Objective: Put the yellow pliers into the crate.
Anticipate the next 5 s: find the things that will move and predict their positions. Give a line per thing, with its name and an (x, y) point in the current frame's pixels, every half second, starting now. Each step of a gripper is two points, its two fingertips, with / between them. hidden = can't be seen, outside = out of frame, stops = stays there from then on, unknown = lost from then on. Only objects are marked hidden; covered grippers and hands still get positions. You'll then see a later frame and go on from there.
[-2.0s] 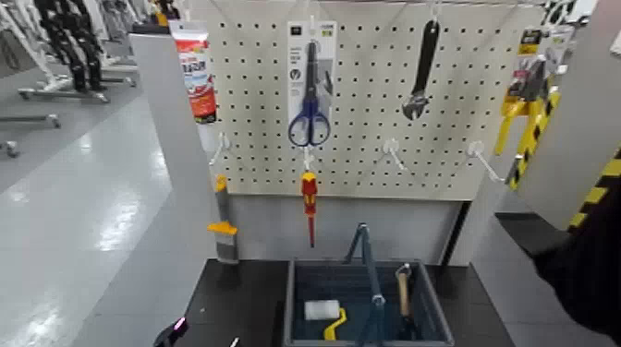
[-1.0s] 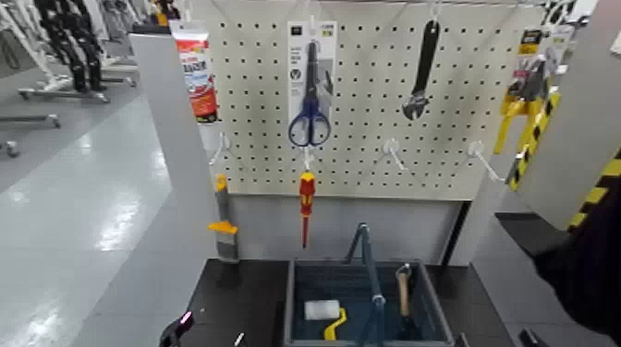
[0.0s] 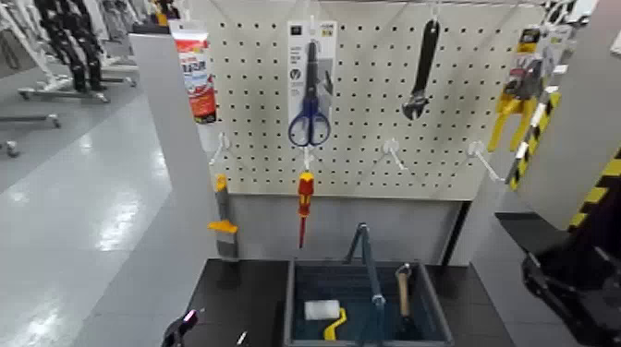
left gripper: (194, 312)/(244, 333) (196, 310)/(246, 332) (198, 308)/(248, 329) (200, 305)/(250, 327) (202, 303)/(253, 325) (203, 300)/(255, 323) stops
right gripper: (528, 256)/(597, 249) (549, 210)/(596, 206) (561, 164)/(602, 159) (555, 131)/(593, 121) (543, 104)/(570, 95) (529, 89)/(551, 83) (514, 83)/(534, 80) (503, 78)/(520, 77) (503, 77)/(515, 76) (502, 74)/(514, 72) (491, 78)/(503, 76)

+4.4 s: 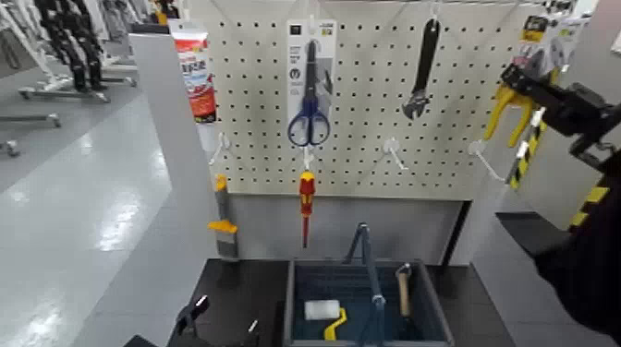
yellow pliers in packaging: (526, 79) (516, 83) (506, 87) (481, 118) (445, 167) (435, 196) (424, 226) (414, 254) (409, 276) (405, 298) (408, 311)
right gripper: (505, 73)/(516, 72) (493, 77)/(505, 75) (482, 82)/(494, 79) (457, 112)/(468, 109) (423, 159)/(434, 156) (414, 188)/(425, 185) (405, 216)/(416, 214) (397, 241)/(407, 238) (390, 248)/(402, 241) (384, 255)/(397, 244) (385, 260)/(401, 244)

